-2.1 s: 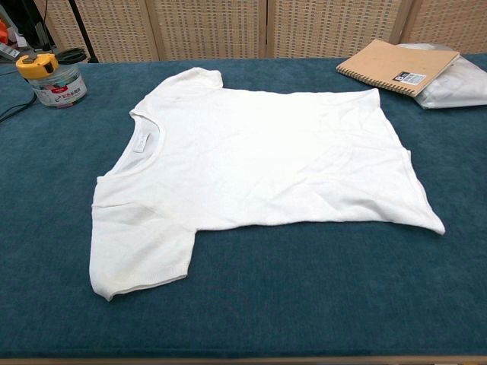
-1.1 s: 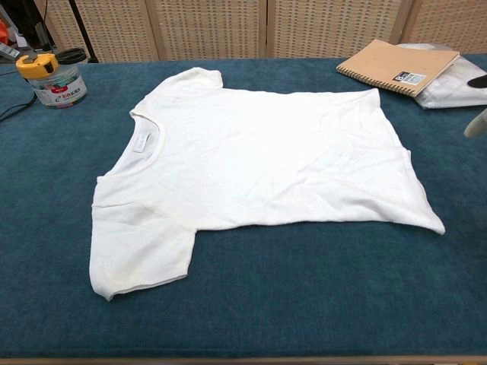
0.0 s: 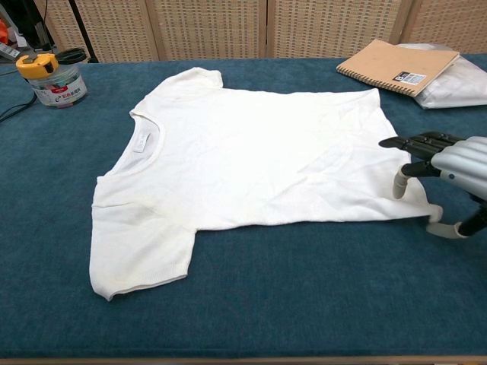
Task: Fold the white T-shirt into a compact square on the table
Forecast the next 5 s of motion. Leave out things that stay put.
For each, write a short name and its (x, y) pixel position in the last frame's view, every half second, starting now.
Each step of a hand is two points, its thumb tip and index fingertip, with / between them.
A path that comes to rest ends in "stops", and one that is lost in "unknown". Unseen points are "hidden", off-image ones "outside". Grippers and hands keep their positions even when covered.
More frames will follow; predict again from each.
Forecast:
white T-shirt: (247, 169) (247, 168) (247, 168) (247, 168) (247, 167) (247, 167) (246, 166) (245, 166) (240, 167) (231, 187) (224, 218)
left robot hand: outside outside (11, 222)/(44, 165) (63, 278)/(97, 250) (88, 293)/(116, 270) (102, 296)/(117, 282) (107, 290)/(110, 283) (100, 283)/(96, 277) (73, 278)/(68, 270) (20, 304)/(18, 294) (0, 348)/(0, 344)
right robot hand: (427, 228)/(397, 197) (415, 205)/(407, 201) (414, 203)/(407, 199) (415, 202)/(409, 199) (417, 198)/(411, 195) (419, 195)/(413, 191) (420, 194)/(414, 190) (420, 194)/(414, 190) (421, 198)/(414, 194) (433, 223)/(424, 223) (447, 262)/(438, 268)

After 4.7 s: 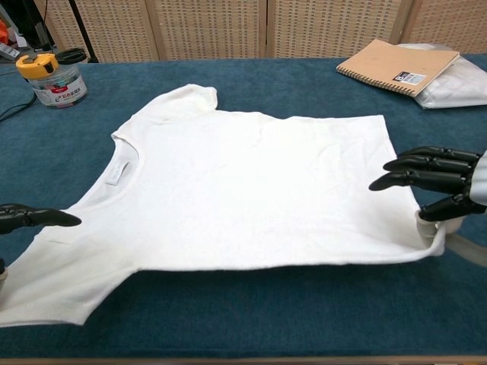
white T-shirt: (227, 200) (221, 230) (218, 225) (232, 193) (243, 170) (248, 163) (247, 163) (242, 160) (243, 162) stops
left robot hand: (0, 323)/(0, 312) (0, 363)/(0, 363) (0, 316)/(0, 303) (49, 200)/(48, 190) (86, 125)/(84, 119) (107, 113)/(103, 108) (115, 104)/(112, 99) (117, 87)/(116, 81) (126, 81)/(134, 70) (135, 76)/(152, 58) (127, 75)/(148, 48)
right robot hand: (440, 238)/(430, 240) (452, 278)/(443, 286) (440, 232)/(431, 239) (414, 162)/(405, 162) (396, 121)/(388, 118) (394, 132)/(386, 125) (416, 143)/(384, 82) outside outside outside outside

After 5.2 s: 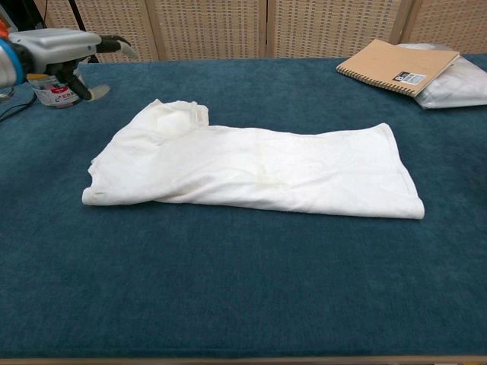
white T-shirt: (246, 164) (246, 164) (246, 164) (246, 164) (246, 164) (245, 165) (245, 164) (183, 163) (94, 161) (86, 157) (128, 156)
left robot hand: (109, 88)/(137, 58) (64, 163)/(111, 122) (81, 175)/(126, 138) (95, 170)/(132, 145) (103, 168)/(127, 149) (111, 158)/(118, 151) (110, 152)/(118, 144) (35, 135)/(44, 126) outside (24, 95)/(34, 84) (118, 106)/(127, 94)

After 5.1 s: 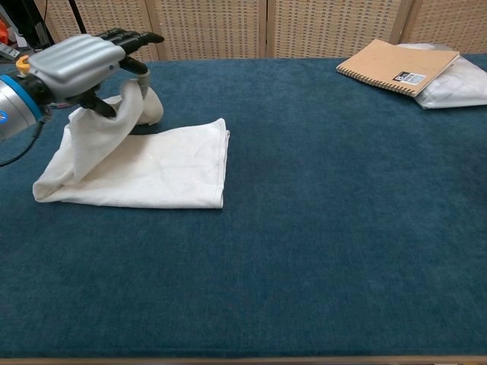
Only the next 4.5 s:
white T-shirt: (135, 156) (143, 163) (147, 164) stops
left robot hand: (134, 108)/(142, 96) (182, 138)/(191, 127) (199, 142)/(215, 116) (192, 123)/(223, 62) (134, 115)/(161, 59) (116, 119)/(140, 67) (144, 124)/(169, 76) (152, 118)/(176, 69) (158, 108)/(181, 55) (178, 124)/(202, 75)

